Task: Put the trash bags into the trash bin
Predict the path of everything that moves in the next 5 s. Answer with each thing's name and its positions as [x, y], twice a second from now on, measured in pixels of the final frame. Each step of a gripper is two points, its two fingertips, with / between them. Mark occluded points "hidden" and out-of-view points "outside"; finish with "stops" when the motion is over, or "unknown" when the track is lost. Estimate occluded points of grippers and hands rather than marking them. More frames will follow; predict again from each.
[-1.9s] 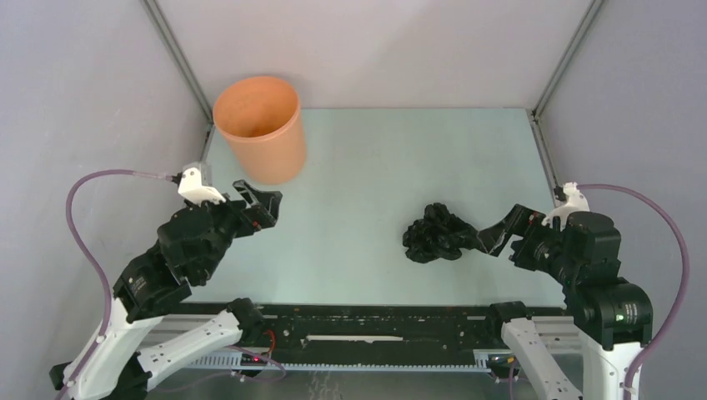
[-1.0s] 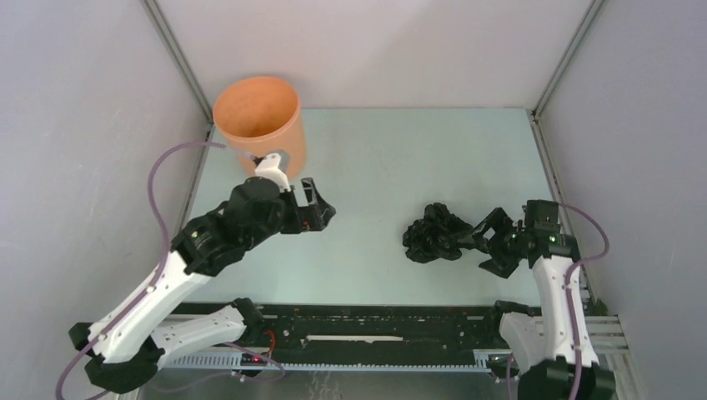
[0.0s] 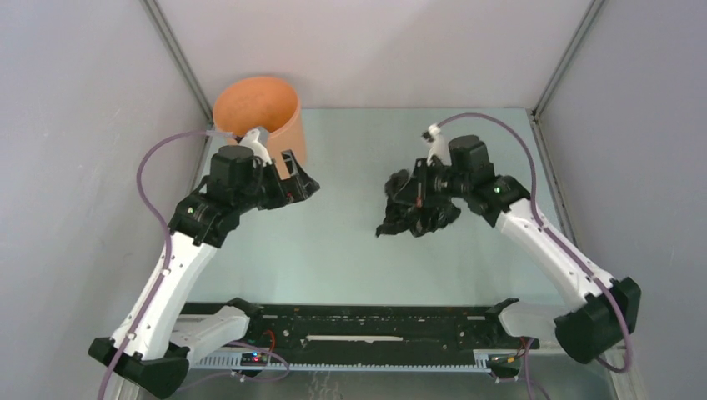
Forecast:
black trash bag: [418, 206] [403, 226] [407, 230] [411, 228] [390, 147] [388, 110] [378, 195] [390, 98] [385, 182] [390, 186] [393, 225]
robot's left gripper: [289, 193]/[317, 185] [321, 223]/[342, 212] [355, 246]/[371, 234] [375, 235]/[377, 234] [337, 103]/[337, 103] [332, 171]/[332, 171] [338, 177]/[338, 177] [335, 78]/[335, 78] [332, 233]/[332, 233] [345, 149]/[345, 149] [336, 192]/[336, 192]
robot's right gripper: [398, 196]/[398, 196] [416, 201]/[416, 201] [423, 194]/[423, 194] [428, 195]/[428, 195] [438, 127]/[438, 127] [426, 178]/[426, 178] [424, 199]/[424, 199] [461, 113]/[461, 113] [433, 228]/[433, 228] [439, 192]/[439, 192] [438, 220]/[438, 220]

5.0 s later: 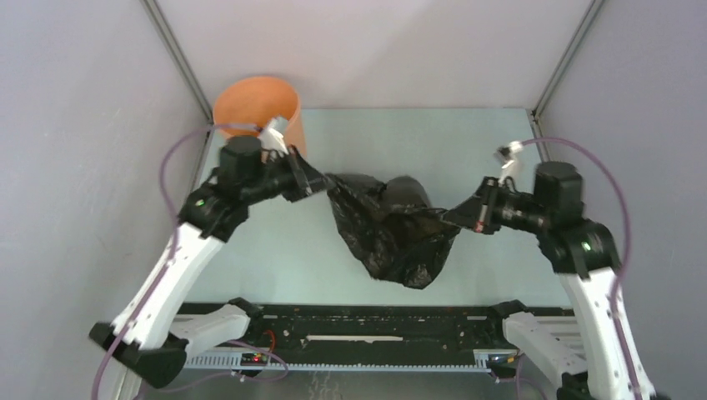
black trash bag: [393, 229] [399, 218] [443, 232] [473, 240] [474, 239] [473, 239] [469, 239] [464, 239] [446, 235] [435, 242] [431, 245]
orange trash bin: [261, 129] [261, 129] [261, 129] [261, 129] [265, 130] [282, 139] [319, 165] [343, 179] stops
robot's left gripper: [335, 182]/[335, 182] [362, 152]/[365, 150] [293, 140]/[313, 126] [223, 164]/[241, 135] [230, 151]/[238, 136] [245, 156]/[245, 156] [289, 181]/[289, 181] [284, 188]/[309, 176] [293, 209]/[315, 201] [363, 233]/[384, 227] [375, 233]/[386, 229]
robot's right gripper: [442, 215]/[442, 215] [476, 178]/[476, 178] [504, 175]/[504, 175] [492, 179]/[492, 179] [491, 177]/[491, 177] [488, 177]/[488, 177] [482, 178]/[482, 178] [478, 180]/[478, 180] [475, 174]/[475, 174] [464, 187]/[464, 187] [465, 187]/[465, 187]

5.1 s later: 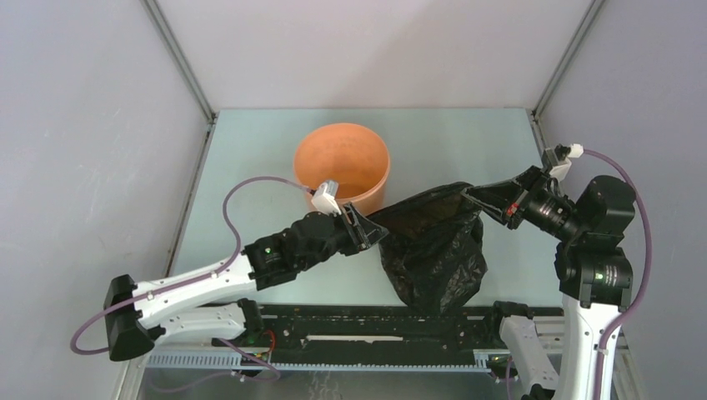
black trash bag: [431, 245] [434, 250] [421, 216] [348, 142] [346, 146] [349, 123] [338, 143] [333, 131] [335, 138] [336, 137] [338, 145]
robot's left gripper: [376, 233]/[386, 229] [375, 226]/[384, 224] [364, 173]/[364, 173] [235, 75]/[235, 75] [298, 106]/[298, 106] [303, 45]/[303, 45] [290, 89]/[290, 89] [279, 54]/[280, 53] [239, 102]/[258, 90] [325, 97]/[327, 97] [343, 168]/[343, 168]
robot's right gripper: [465, 188]/[465, 188] [467, 195]/[467, 195] [481, 166]/[481, 166] [441, 84]/[441, 84] [399, 110]/[399, 110] [408, 87]/[408, 87] [385, 121]/[385, 121] [390, 88]/[390, 88] [389, 106]/[389, 106] [385, 99]/[385, 99] [385, 96]/[385, 96]

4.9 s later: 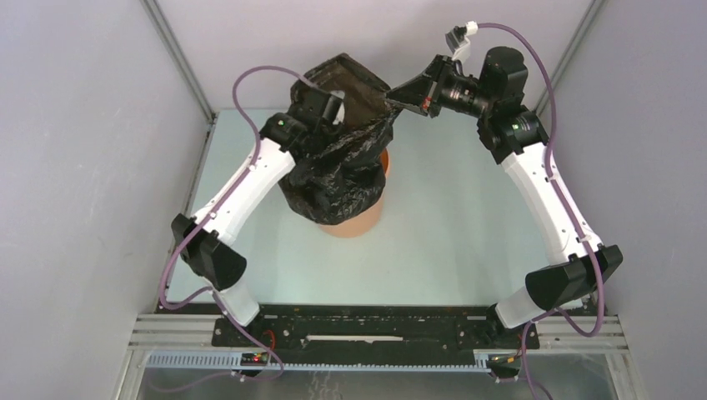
black trash bag: [337, 144] [343, 151] [348, 154] [345, 154] [349, 149] [348, 144] [346, 141] [347, 141] [350, 141] [353, 136] [346, 143]
robot's left gripper: [343, 160]/[343, 160] [350, 161]/[350, 161] [349, 176]/[355, 177] [318, 137]/[344, 138] [289, 192]/[317, 178] [326, 153]/[327, 152] [337, 131]/[337, 131] [304, 136]/[328, 130] [332, 177]/[333, 177] [350, 175]/[350, 175] [344, 183]/[356, 185]
robot's right gripper: [385, 95]/[385, 95] [384, 107]/[384, 107] [400, 115]/[400, 115] [404, 116]/[404, 116] [405, 112]/[405, 112] [405, 110]/[405, 110] [403, 109]/[403, 109] [403, 109]/[403, 109] [407, 103]/[407, 103] [401, 108]/[401, 108] [381, 135]/[381, 135]

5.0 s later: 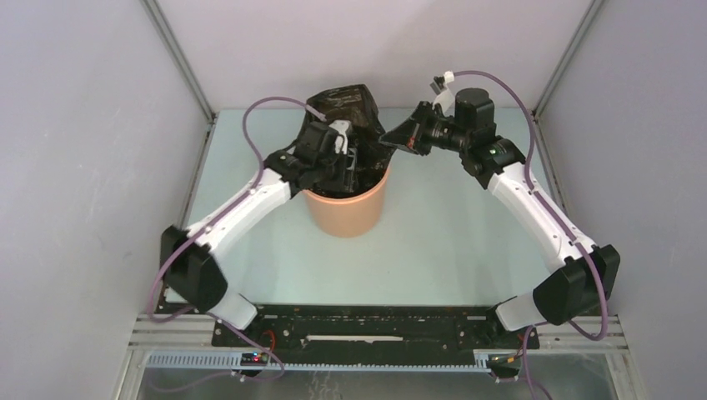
black trash bag: [346, 144] [344, 150] [345, 149] [345, 148] [344, 149] [344, 154] [344, 156] [345, 155] [344, 155] stops
robot's left gripper: [342, 183]/[357, 185] [277, 146]/[306, 137] [295, 133]/[319, 125] [306, 126]/[321, 121] [309, 128]/[309, 128] [280, 145]/[280, 145] [293, 146]/[293, 146] [295, 137]/[295, 137] [292, 136]/[292, 136] [294, 130]/[294, 130] [294, 154]/[294, 154]
robot's right gripper: [381, 138]/[381, 138] [379, 152]/[379, 152] [383, 141]/[383, 141] [384, 134]/[384, 134] [392, 135]/[392, 135] [398, 142]/[398, 142] [391, 126]/[399, 135] [383, 120]/[389, 124] [392, 124]/[392, 124] [389, 129]/[389, 129] [391, 143]/[391, 144]

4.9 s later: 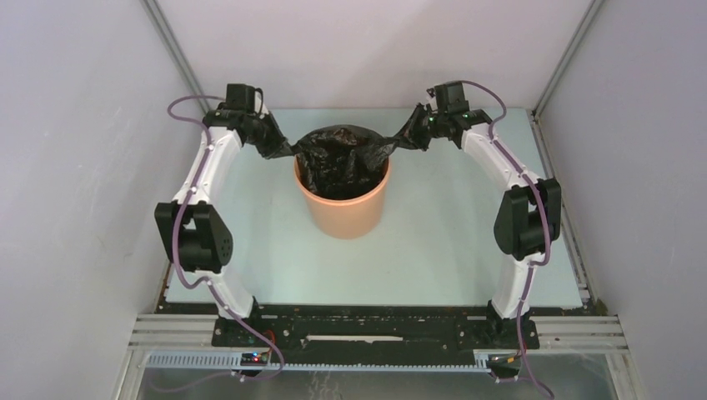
black trash bag: [344, 160] [356, 164] [372, 170] [380, 172] [380, 172] [380, 172] [384, 170] [389, 171] [390, 172] [391, 174] [375, 172]
orange trash bin: [342, 181] [357, 185] [376, 189] [386, 191] [386, 191] [386, 191] [386, 191] [390, 192] [391, 192] [395, 195] [381, 195]
robot's left gripper: [294, 152]/[294, 152] [312, 181]/[315, 178] [317, 212]/[333, 201] [297, 171]/[320, 160] [319, 152]/[336, 144] [321, 157]/[344, 148] [331, 158]/[351, 152] [338, 163]/[353, 159] [342, 172]/[356, 166] [320, 174]/[344, 167] [307, 173]/[333, 166]
robot's right gripper: [390, 143]/[390, 143] [426, 131]/[439, 146] [401, 157]/[419, 169] [386, 155]/[406, 169] [377, 158]/[397, 168] [391, 159]/[392, 160] [423, 162]/[423, 162] [431, 184]/[431, 184] [430, 183]/[430, 183] [437, 180]/[442, 187] [440, 168]/[455, 181]

